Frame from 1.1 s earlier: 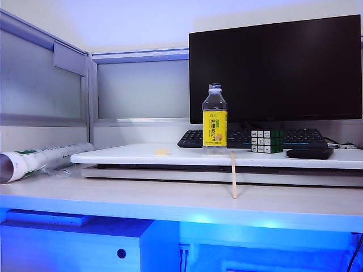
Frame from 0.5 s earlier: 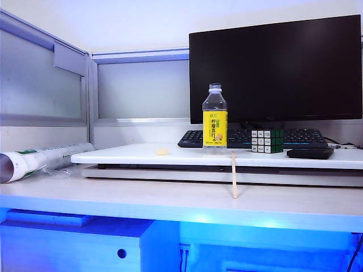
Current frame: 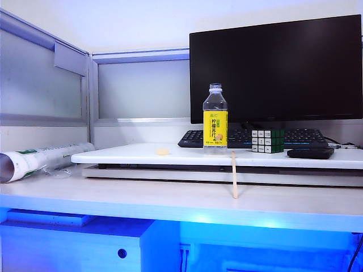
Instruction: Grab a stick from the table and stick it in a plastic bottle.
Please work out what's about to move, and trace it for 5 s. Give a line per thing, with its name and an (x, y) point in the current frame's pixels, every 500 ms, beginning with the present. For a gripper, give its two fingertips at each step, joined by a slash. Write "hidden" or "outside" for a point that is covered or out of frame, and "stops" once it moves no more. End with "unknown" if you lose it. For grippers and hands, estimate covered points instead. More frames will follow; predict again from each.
thin wooden stick: (234, 175) (234, 175) (234, 175) (234, 175) (234, 175) (234, 171) (232, 135) (230, 75) (232, 41) (227, 46) (221, 47)
robot's right gripper: outside (360, 26)/outside (284, 54)/(316, 86) (225, 143)/(254, 171) (213, 157)/(242, 182) (232, 169)/(233, 170) (228, 134)/(229, 134) (228, 68)/(229, 69) (229, 27)/(230, 27) (224, 35)/(225, 35) (217, 42)/(218, 43)

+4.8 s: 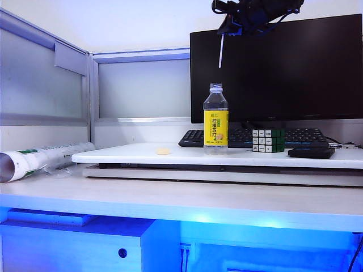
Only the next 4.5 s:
thin wooden stick: (222, 42) (219, 53) (217, 59) (217, 66) (215, 112) (214, 129) stops
robot's right gripper: (219, 31)/(220, 31) (215, 46)/(216, 46) (214, 49)/(215, 49) (215, 55)/(216, 56) (210, 58)/(217, 60) (232, 10)/(232, 10) outside outside outside outside

